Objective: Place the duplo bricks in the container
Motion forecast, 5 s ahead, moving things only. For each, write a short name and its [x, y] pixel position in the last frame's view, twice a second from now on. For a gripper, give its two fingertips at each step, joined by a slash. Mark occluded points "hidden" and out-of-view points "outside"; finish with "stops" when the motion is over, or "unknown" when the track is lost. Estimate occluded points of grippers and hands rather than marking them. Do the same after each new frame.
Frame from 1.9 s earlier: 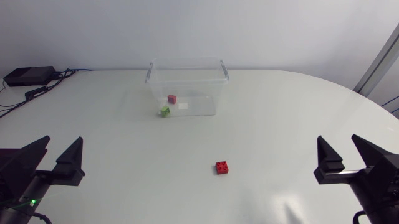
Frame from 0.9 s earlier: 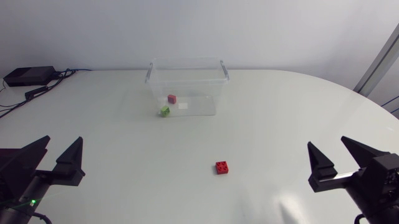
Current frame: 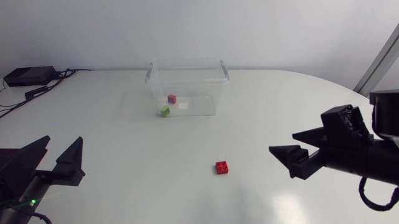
robot's right gripper: [267, 153]/[291, 140] [261, 146]/[286, 139] [242, 163]/[268, 156] [228, 171]/[254, 164] [215, 171]/[241, 164] [213, 172]/[238, 165] [212, 174]/[237, 167] [210, 173]/[235, 167] [212, 173]/[233, 168] [215, 169]/[227, 167] [217, 170]/[226, 167]

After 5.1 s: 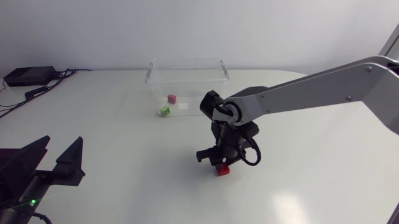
red duplo brick: [223, 169] [221, 135] [223, 88] [215, 61] [200, 54] [190, 54] hidden hidden [191, 110] stops
robot's right gripper: [218, 170]/[227, 168] [216, 136]/[226, 135] [218, 88]/[228, 88] [209, 61]/[219, 61] [194, 54]/[203, 54] [183, 54]/[192, 53] [183, 66]/[191, 64] [180, 61]/[201, 56] [202, 35]/[229, 32] [229, 42]/[261, 40] [272, 71]/[308, 69]

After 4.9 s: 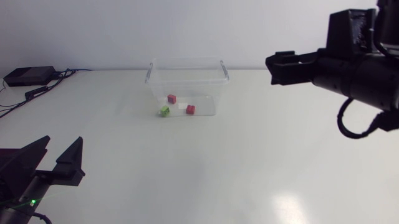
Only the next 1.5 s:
robot's right gripper: [263, 65]/[297, 62] [302, 100]/[340, 95] [309, 126]/[345, 124] unknown

